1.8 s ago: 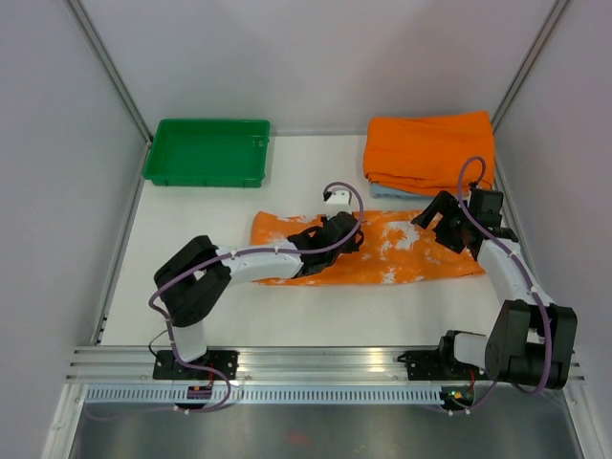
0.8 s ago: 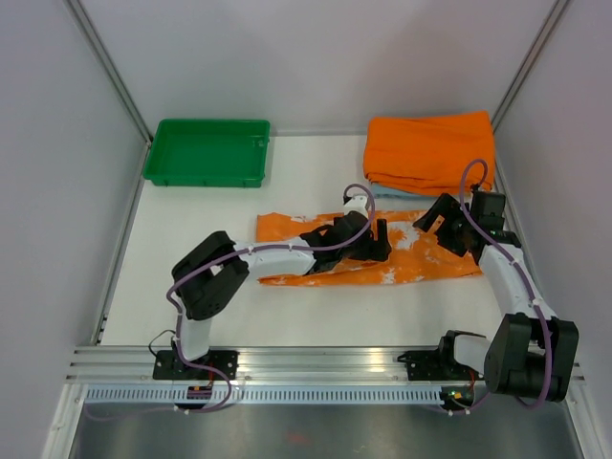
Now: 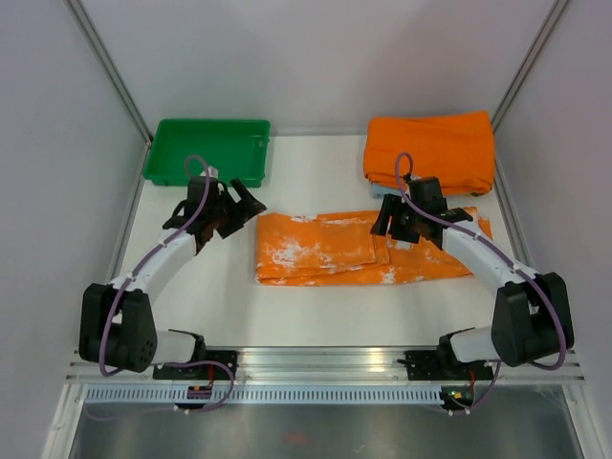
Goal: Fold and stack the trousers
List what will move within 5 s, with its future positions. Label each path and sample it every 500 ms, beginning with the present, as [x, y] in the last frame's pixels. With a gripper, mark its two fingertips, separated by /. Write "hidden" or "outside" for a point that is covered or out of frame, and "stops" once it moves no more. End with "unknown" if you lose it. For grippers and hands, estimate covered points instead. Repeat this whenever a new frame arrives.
orange and white tie-dye trousers: [367, 249] [367, 249] [367, 249] [361, 246] [335, 235] [317, 223] [349, 231] [358, 235] stops
robot's left gripper: [244, 224]/[265, 208] [256, 245]/[271, 233] [255, 255]/[269, 245] [264, 248]/[264, 248] [221, 222]/[221, 222] [236, 173]/[236, 173] [338, 190]/[338, 190] [384, 220]/[384, 220] [387, 226]/[411, 226] [310, 200]/[333, 194] [289, 230]/[307, 226]
robot's right gripper: [372, 231]/[392, 235] [364, 234]/[367, 235] [368, 246]/[369, 246] [368, 246]/[369, 246] [332, 245]/[334, 245] [409, 172]/[428, 179] [459, 206]/[477, 219] [454, 203]/[472, 215] [449, 202]/[468, 214] [429, 199]/[449, 210] [404, 238]/[430, 248]

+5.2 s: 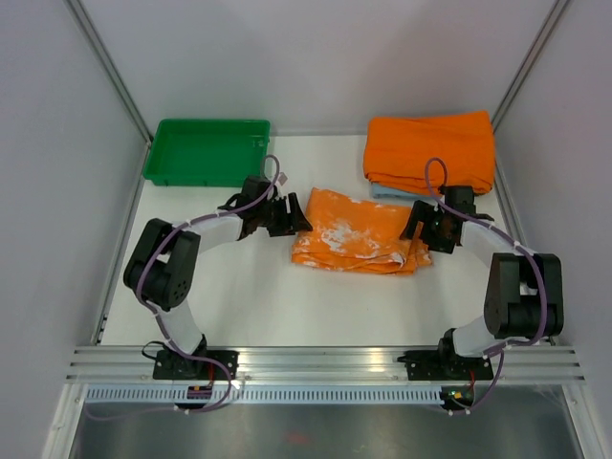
orange and white tie-dye trousers: [361, 233] [361, 233] [374, 215] [408, 167] [429, 137] [428, 139] [429, 138] [436, 134] [435, 139] stops
robot's left gripper: [296, 232]/[312, 228] [310, 238]/[317, 237] [319, 222]/[319, 222] [355, 92]/[355, 92] [383, 149]/[383, 149] [382, 148]/[382, 148] [382, 147]/[382, 147] [389, 144]/[389, 144] [378, 145]/[387, 137] [357, 105]/[360, 103] [403, 128]/[403, 128]
robot's right gripper: [402, 237]/[427, 246] [405, 238]/[407, 239] [410, 211]/[410, 211] [467, 75]/[467, 75] [478, 134]/[478, 134] [478, 135]/[478, 135] [479, 132]/[479, 132] [489, 125]/[489, 125] [492, 124]/[505, 131] [485, 69]/[485, 69] [462, 154]/[462, 154]

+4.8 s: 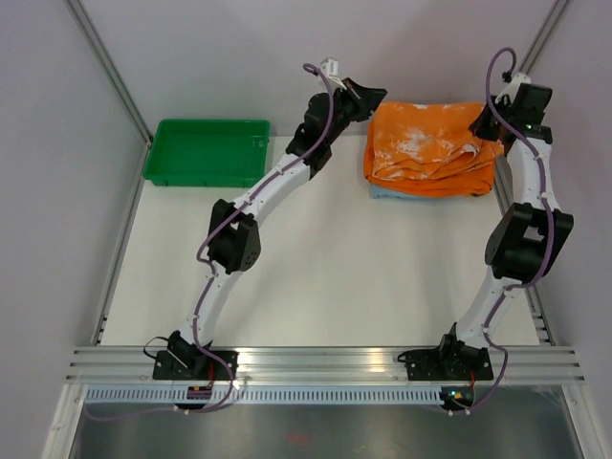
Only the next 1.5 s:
robot's left gripper: [387, 92]/[387, 92] [394, 153]/[394, 153] [385, 137]/[385, 137] [283, 90]/[316, 94]
robot's right gripper: [470, 127]/[470, 127] [472, 163]/[472, 163] [477, 150]/[486, 152] [470, 123]/[509, 121]

